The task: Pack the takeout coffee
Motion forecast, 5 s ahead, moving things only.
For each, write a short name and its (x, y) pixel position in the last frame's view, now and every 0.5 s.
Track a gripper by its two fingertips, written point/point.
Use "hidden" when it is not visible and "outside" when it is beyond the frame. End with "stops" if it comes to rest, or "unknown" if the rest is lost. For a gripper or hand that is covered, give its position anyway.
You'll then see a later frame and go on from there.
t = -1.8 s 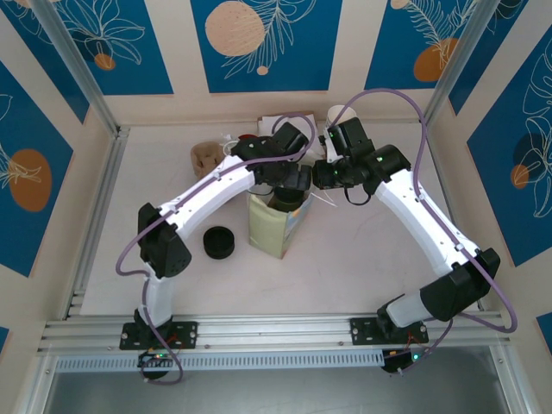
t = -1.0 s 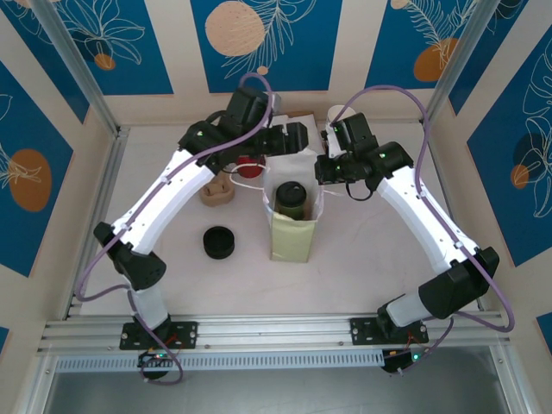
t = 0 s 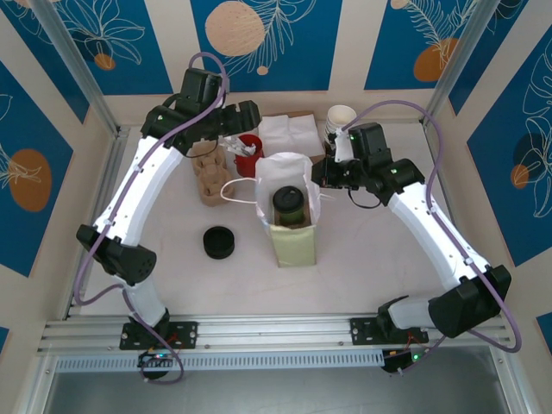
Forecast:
robot's left gripper: (225, 124)/(253, 116) (205, 119)/(239, 114) (199, 124)/(233, 121) (222, 140)/(248, 140) (214, 133)/(231, 130) (219, 133)/(231, 129) (220, 129)/(234, 127) (236, 124)/(248, 126) (251, 136)/(260, 139) (257, 140)/(266, 143) (255, 142)/(264, 146)
robot's right gripper: (312, 174)/(314, 174) (323, 159)/(336, 161) (348, 154)/(363, 158) (355, 156)/(368, 160) (352, 148)/(364, 152) stops

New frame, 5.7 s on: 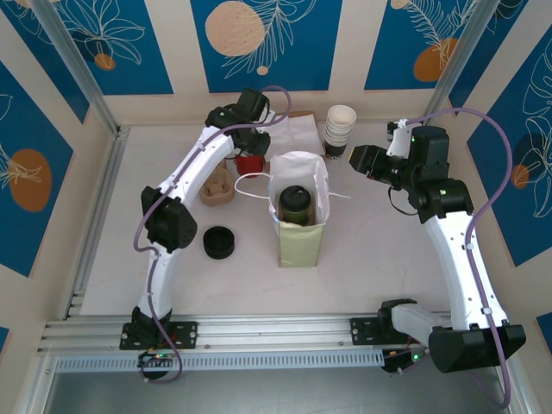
white wrapped straw: hidden hidden hidden (245, 145) (251, 124) (263, 126) (273, 175) (275, 207) stops
robot's left gripper: (256, 145)/(263, 148) (255, 146)/(261, 149) (256, 146)/(257, 147) (252, 132)/(252, 132) (246, 113)/(246, 113) (263, 119)/(264, 120) (275, 174)/(275, 174) (286, 191)/(293, 199) (272, 180)/(285, 189) (262, 179)/(274, 183) (268, 184)/(269, 184)

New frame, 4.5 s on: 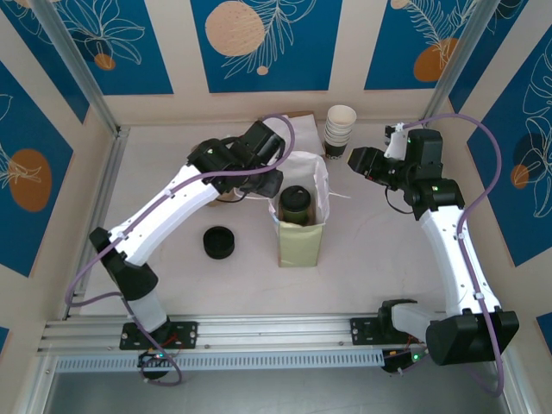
light green paper bag: (298, 210) (296, 209) (279, 204) (264, 200) (259, 200) stops
green coffee cup with black lid: (295, 205) (297, 205) (281, 200) (266, 197) (260, 197) stops
brown pulp cup carrier: (297, 215) (297, 215) (281, 210) (267, 206) (261, 205) stops
white paper napkin: (291, 137) (291, 137) (291, 137) (291, 137) (291, 137) (291, 137) (291, 137) (290, 138) (289, 136) (288, 116) (280, 80)
robot's left gripper: (262, 179)/(274, 183) (268, 184)/(269, 184) (249, 180)/(249, 180) (230, 178)/(230, 178) (222, 177)/(235, 179) (219, 171)/(236, 173) (200, 156)/(220, 159) (197, 156)/(217, 158) stops
robot's right gripper: (350, 156)/(360, 161) (350, 155)/(360, 160) (343, 151)/(353, 156) (304, 134)/(314, 137) (281, 129)/(293, 130) (282, 128)/(296, 128) (282, 134)/(297, 133) (287, 140)/(297, 139) (291, 137)/(294, 137) (293, 111)/(294, 111) (290, 78)/(291, 78)

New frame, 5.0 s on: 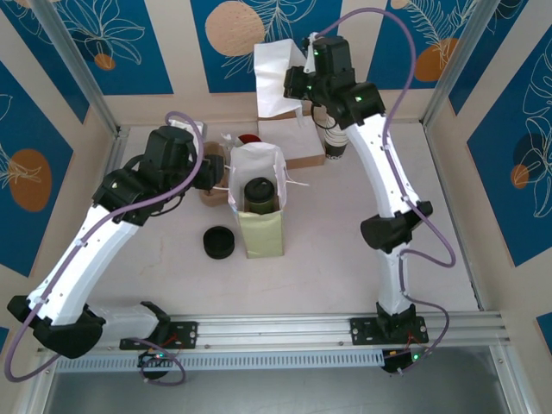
white paper napkin: (280, 80) (261, 109) (238, 152) (244, 171) (249, 178) (254, 186) (256, 190) stops
robot's left gripper: (195, 159)/(216, 161) (197, 160)/(218, 162) (195, 158)/(217, 160) (195, 159)/(216, 162) (195, 163)/(217, 165) (196, 164)/(217, 166) (196, 164)/(217, 166) (196, 159)/(218, 162) (162, 133)/(202, 135) (124, 168)/(159, 159) (133, 199)/(164, 189)
robot's right gripper: (290, 78)/(291, 78) (271, 101)/(272, 101) (241, 144)/(241, 144) (255, 171)/(255, 171) (267, 178)/(267, 178) (269, 186)/(270, 186) (254, 174)/(267, 174) (253, 164)/(267, 162) (318, 134)/(338, 136) (369, 158)/(399, 168) (371, 187)/(399, 197)

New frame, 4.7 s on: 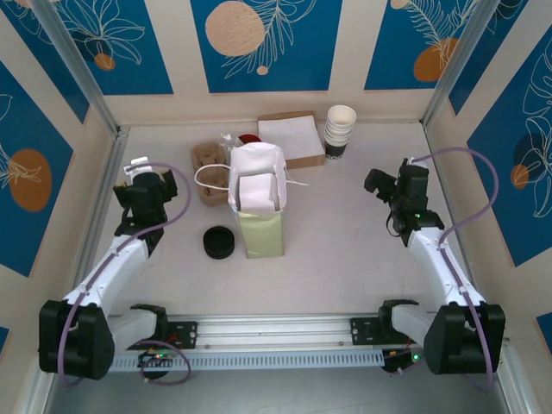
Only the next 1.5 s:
robot's left gripper: (126, 184)/(160, 174) (134, 200)/(165, 191) (148, 201)/(179, 197) (158, 200)/(189, 199)
robot's right gripper: (375, 175)/(404, 187) (366, 189)/(394, 197) (351, 194)/(379, 195) (349, 192)/(377, 192)

